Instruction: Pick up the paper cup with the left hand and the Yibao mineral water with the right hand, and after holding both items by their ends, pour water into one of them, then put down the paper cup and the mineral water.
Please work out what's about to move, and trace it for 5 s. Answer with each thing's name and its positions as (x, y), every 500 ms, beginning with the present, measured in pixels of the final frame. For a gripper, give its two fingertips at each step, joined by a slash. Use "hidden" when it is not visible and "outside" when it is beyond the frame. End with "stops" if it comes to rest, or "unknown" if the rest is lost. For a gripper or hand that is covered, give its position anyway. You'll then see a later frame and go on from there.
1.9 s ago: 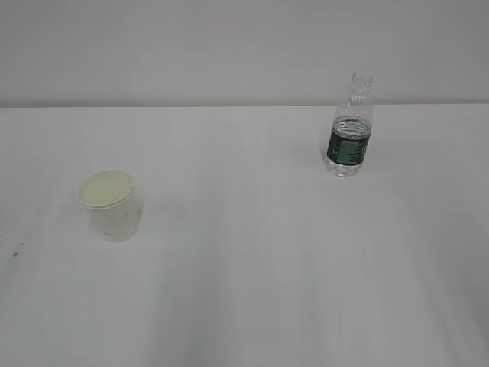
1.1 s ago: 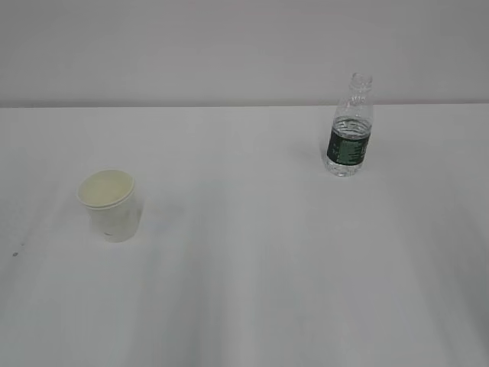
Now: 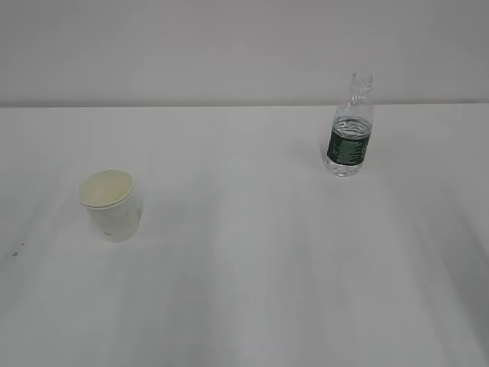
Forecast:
robot's left gripper: outside outside outside outside outside/(20, 167) outside/(26, 164) (0, 161)/(27, 164) (13, 165)/(39, 168) (23, 167)/(48, 171) (46, 171)/(69, 176) (55, 172)/(77, 178)
robot's right gripper: outside outside outside (487, 145)/outside (477, 159)/outside (448, 168)/outside (430, 170)/(471, 167) (413, 185)/(451, 184) (406, 196)/(443, 195) (391, 191)/(425, 187) (377, 177)/(410, 170)

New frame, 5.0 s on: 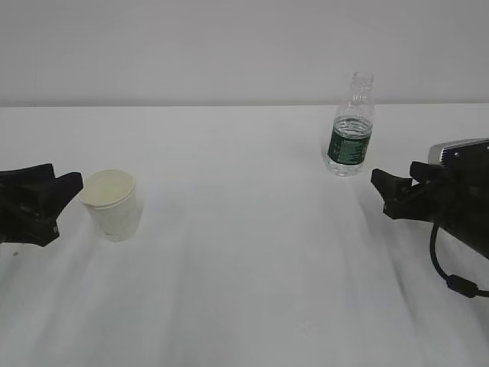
robot's right gripper: (377, 179)/(410, 172) (369, 184)/(400, 175) (357, 182)/(388, 170) (363, 178)/(393, 169) (357, 180)/(393, 169) (355, 166)/(391, 155) (351, 157)/(386, 148) (347, 142)/(381, 133) (340, 158)/(370, 151) (328, 148)/(357, 140) (322, 149)/(352, 142)

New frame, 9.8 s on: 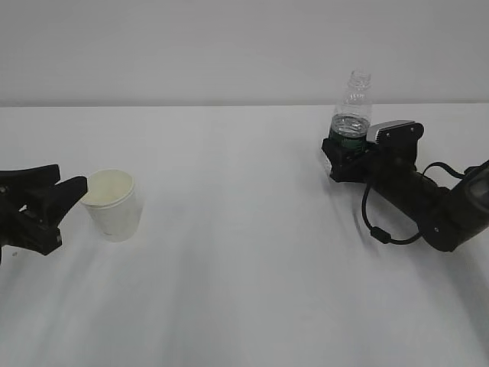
robot's left gripper: (61, 173)/(82, 182) (61, 173)/(82, 182) (62, 173)/(81, 182) (62, 173)/(81, 181) (62, 173)/(81, 181) (62, 173)/(81, 181) (63, 175)/(82, 184) (78, 219)/(95, 227) (64, 224)/(98, 241) (46, 224)/(86, 237) (59, 244)/(95, 260)
robot's right gripper: (329, 145)/(352, 139) (329, 145)/(352, 139) (329, 145)/(352, 139) (329, 145)/(352, 139) (329, 145)/(351, 139) (330, 148)/(352, 141) (333, 152)/(355, 144) (338, 149)/(361, 141) stops

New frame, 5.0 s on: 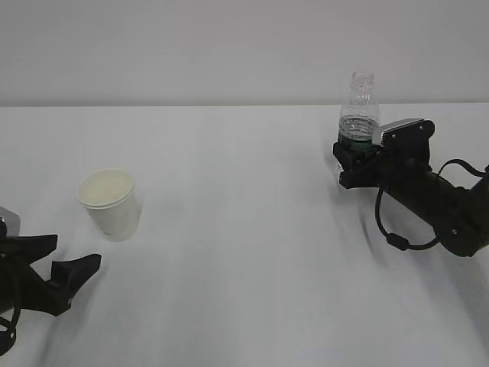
clear water bottle with green label: (358, 131) (358, 131) (358, 131) (363, 123) (372, 113) (379, 116) (385, 125) (393, 127) (402, 122) stops
robot's left gripper: (58, 243)/(94, 259) (67, 230)/(101, 247) (74, 222)/(107, 237) (78, 220)/(110, 235) (78, 220)/(110, 235) (78, 220)/(110, 235) (78, 221)/(110, 236) (78, 221)/(110, 236) (78, 222)/(110, 236) (79, 219)/(111, 234) (89, 223)/(120, 237)
robot's right gripper: (339, 149)/(362, 141) (339, 149)/(362, 141) (340, 149)/(363, 141) (342, 139)/(365, 131) (350, 139)/(375, 131) (357, 133)/(383, 125) (363, 145)/(389, 137) (368, 147)/(396, 140) (375, 146)/(404, 138) stops

